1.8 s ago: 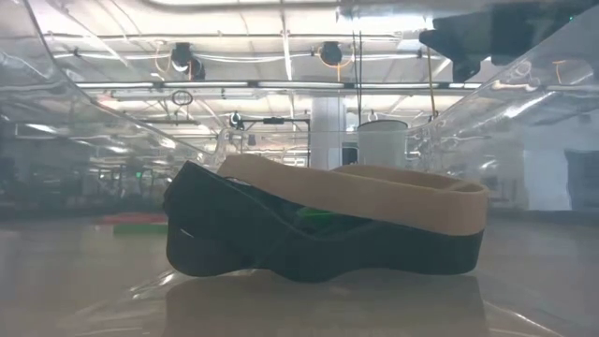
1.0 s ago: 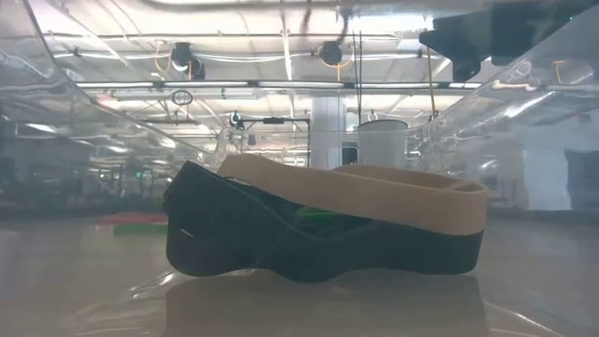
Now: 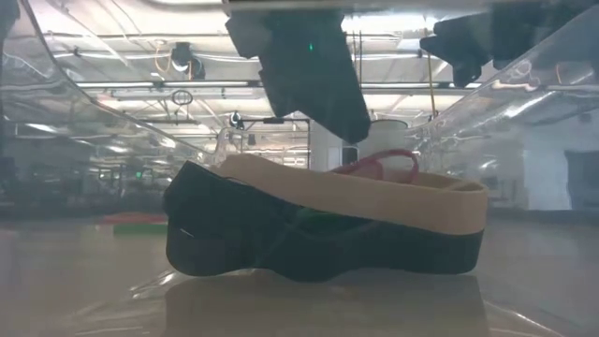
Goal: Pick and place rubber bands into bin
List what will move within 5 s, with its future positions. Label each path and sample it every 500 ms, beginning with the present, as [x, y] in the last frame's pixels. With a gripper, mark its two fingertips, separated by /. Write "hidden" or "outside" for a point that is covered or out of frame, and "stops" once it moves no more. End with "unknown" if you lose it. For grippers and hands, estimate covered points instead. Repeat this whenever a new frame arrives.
green rubber band: [144, 228] [144, 228] [144, 228] [144, 228] [144, 228] [144, 228] [144, 228] [144, 228] [144, 228] [149, 204] [162, 144]
robot's left gripper: [359, 141]/[360, 135] [386, 134]/[398, 98] [331, 72]/[332, 39] outside outside [194, 102]/[186, 93] [185, 185]/[175, 183] [171, 222]/[157, 226] [163, 238]/[151, 244] [158, 242]/[153, 244] [167, 238]/[167, 238]

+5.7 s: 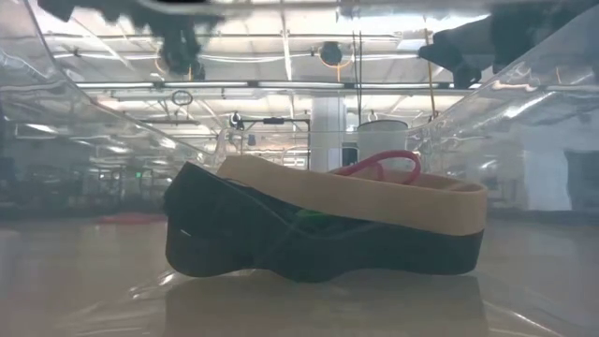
green rubber band: [180, 60] hidden hidden [311, 60] [307, 99] [302, 147] [309, 75] hidden [331, 98] [324, 145] [322, 175]
robot's left gripper: [227, 15]/[227, 15] outside outside [318, 14]/[317, 12] [309, 157]/[309, 155] [314, 155]/[314, 151] [319, 41]/outside outside [330, 66]/[323, 24] [336, 182]/[333, 169] [343, 169]/[341, 153]
robot's right gripper: [429, 43]/[419, 54] [429, 43]/[419, 53] [429, 43]/[419, 53] [430, 42]/[420, 53] [431, 48]/[420, 58] [431, 48]/[420, 58] [431, 48]/[420, 58] [426, 52]/[418, 62] stops

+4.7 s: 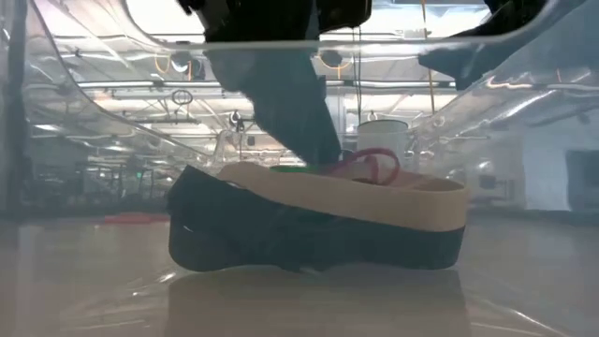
robot's left gripper: [337, 176]/[334, 160] [344, 169]/[340, 153] [349, 25]/outside outside outside outside [145, 95]/[156, 91] [141, 156]/[149, 162] [139, 202]/[148, 208] [142, 214]/[152, 220] [144, 222]/[149, 224]
robot's right gripper: [426, 52]/[418, 62] [428, 62]/[419, 70] [428, 61]/[419, 70] [427, 58]/[419, 69] [427, 56]/[419, 71] [425, 58]/[418, 73] stops

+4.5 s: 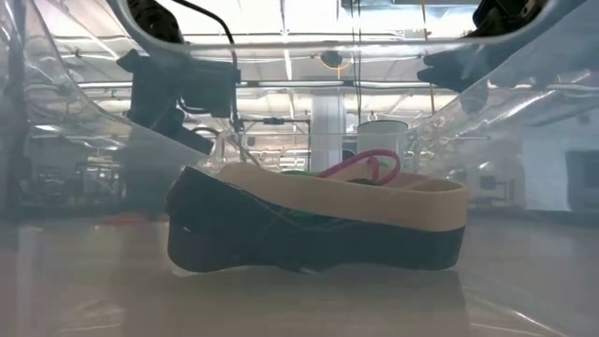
long pink rubber band: [134, 219] [134, 219] [134, 219] [146, 206] [181, 130] [195, 95] [195, 94] [178, 94] hidden hidden hidden
orange rubber band: [131, 216] [131, 216] [131, 216] [146, 214] [181, 147] [193, 118] [193, 118] [181, 121] [170, 173] [163, 224] [163, 224]
robot's left gripper: [142, 214]/[152, 220] [144, 222]/[149, 224] [151, 223]/[151, 223] [157, 171]/[157, 171] [191, 89]/[191, 89] [202, 58]/[202, 58] [202, 58]/[202, 58] [198, 63]/[198, 63] [202, 53]/[203, 53] outside outside

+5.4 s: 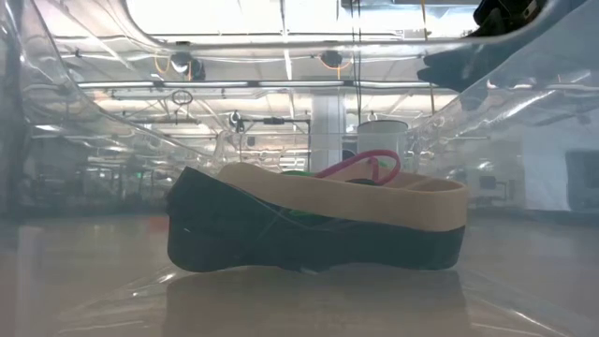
long pink rubber band: hidden [245, 92] [263, 116] [281, 140] [295, 161] [293, 170] [292, 175] stops
robot's left gripper: outside outside [323, 115]/[324, 111] [338, 145]/[343, 134] [326, 109]/[338, 43] outside [182, 66]/[175, 53] [187, 169]/[181, 170] [178, 200]/[173, 200] [169, 204]/[153, 206] [166, 205]/[146, 207]

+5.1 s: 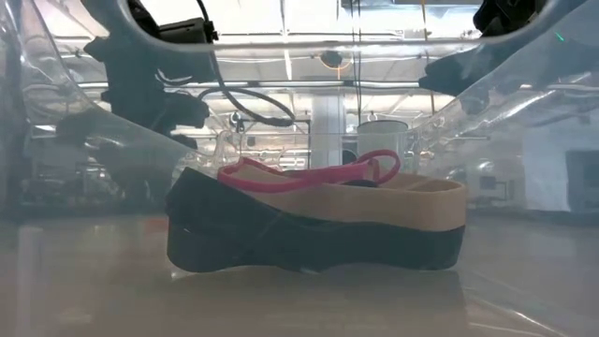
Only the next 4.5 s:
orange rubber band: [163, 224] [163, 224] [163, 224] [174, 163] [191, 76] hidden hidden hidden [282, 153] [282, 157]
robot's left gripper: [166, 206]/[146, 209] [156, 235]/[140, 240] [155, 238]/[154, 238] [176, 176]/[176, 176] outside outside outside [298, 16]/[297, 13] [288, 168]/[287, 164] [293, 158]/[292, 155]
robot's right gripper: [423, 73]/[418, 85] [423, 75]/[418, 86] [423, 75]/[418, 86] [424, 78]/[419, 89] [424, 78]/[419, 89] [424, 78]/[418, 88] [424, 78]/[419, 88] [426, 85]/[420, 94] [427, 90]/[421, 99] [427, 90]/[421, 99]

